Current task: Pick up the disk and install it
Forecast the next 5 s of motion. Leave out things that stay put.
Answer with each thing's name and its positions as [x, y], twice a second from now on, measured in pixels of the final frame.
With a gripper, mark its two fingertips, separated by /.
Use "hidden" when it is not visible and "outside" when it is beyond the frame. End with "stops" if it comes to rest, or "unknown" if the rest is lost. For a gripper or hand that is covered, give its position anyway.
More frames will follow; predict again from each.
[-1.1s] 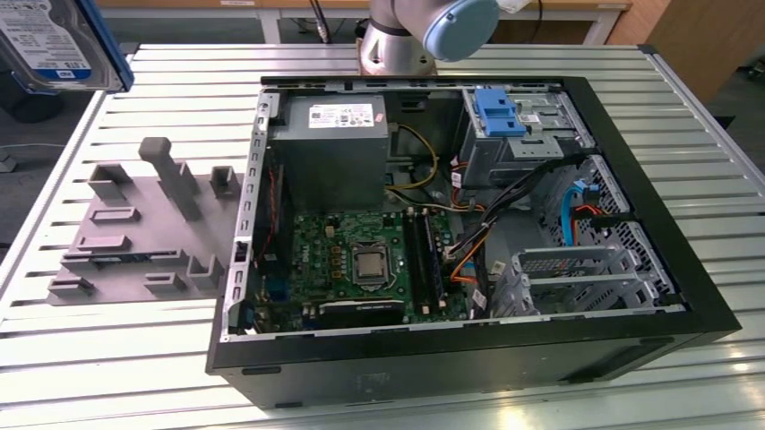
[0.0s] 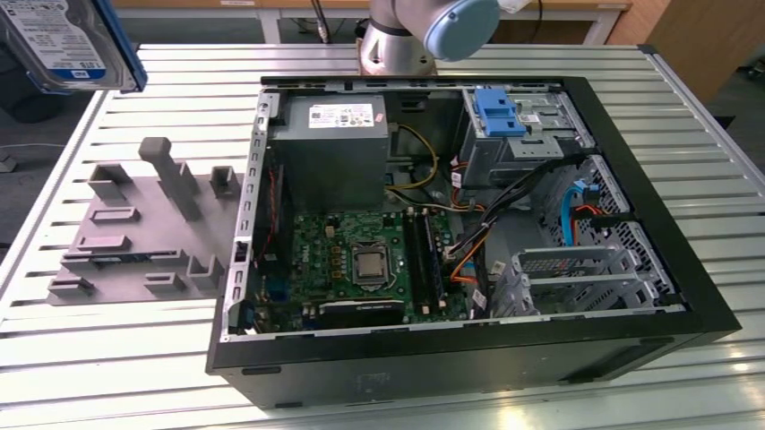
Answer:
hard disk in blue caddy: [63, 24] [68, 24] [72, 24] [77, 24] [82, 24] [85, 24] [89, 24] [93, 24] stops

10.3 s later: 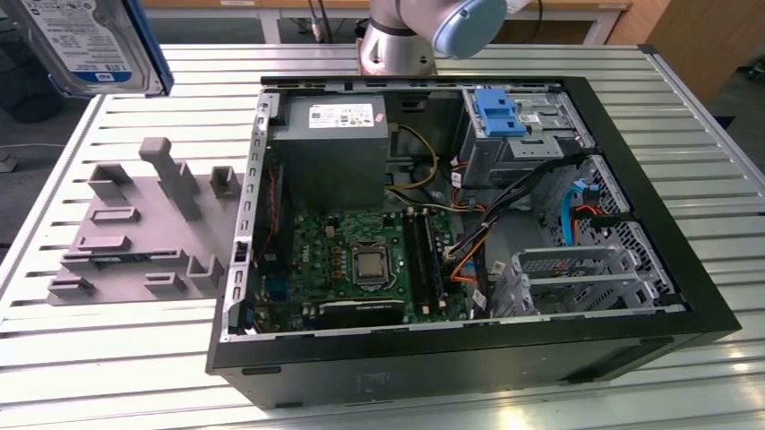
hard disk in blue caddy: [90, 29] [89, 31] [88, 34] [87, 36] [85, 42] [83, 49] [82, 56] [81, 57] [81, 57] [85, 57] [88, 57]
gripper: outside outside outside outside outside/[4, 2] outside outside outside outside outside outside/[0, 16]

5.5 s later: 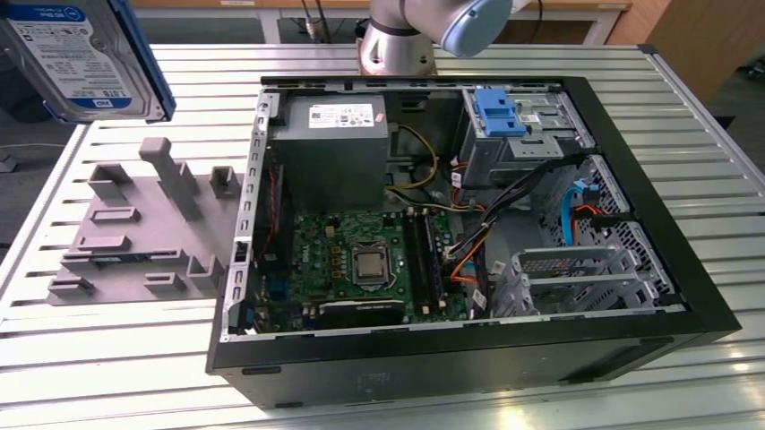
gripper: outside/[5, 16] outside/[9, 17] outside/[11, 17] outside/[12, 17] outside/[14, 17] outside/[15, 17] outside/[17, 17] outside/[18, 17] stops

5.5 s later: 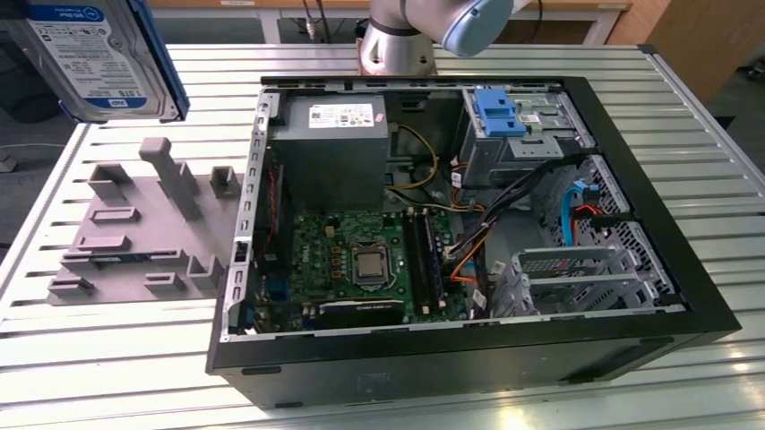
hard disk in blue caddy: [106, 57] [108, 58] [110, 58] [112, 58] [114, 59] [116, 59] [118, 59] [120, 59] stops
gripper: outside/[25, 17] outside/[25, 17] outside/[29, 17] outside/[35, 17] [48, 1]/[34, 19] [51, 2]/[36, 19] [54, 2]/[39, 19] [57, 2]/[42, 19] [59, 2]/[45, 19] stops

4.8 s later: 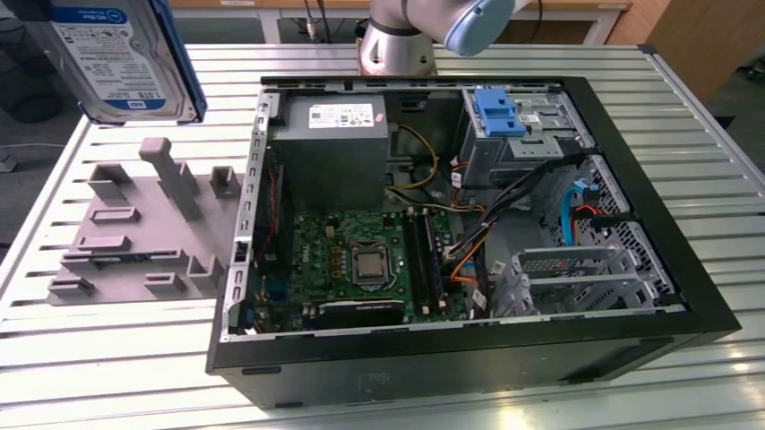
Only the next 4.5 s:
hard disk in blue caddy: [126, 59] [127, 59] [129, 59] [132, 59] [134, 59] [136, 59] [138, 59] [141, 59] [143, 59] [148, 59]
gripper: [62, 2]/[48, 19] [64, 2]/[50, 19] [65, 2]/[51, 19] [69, 2]/[55, 19] [72, 2]/[58, 19] [75, 2]/[62, 19] [77, 2]/[63, 19] [84, 2]/[71, 19] stops

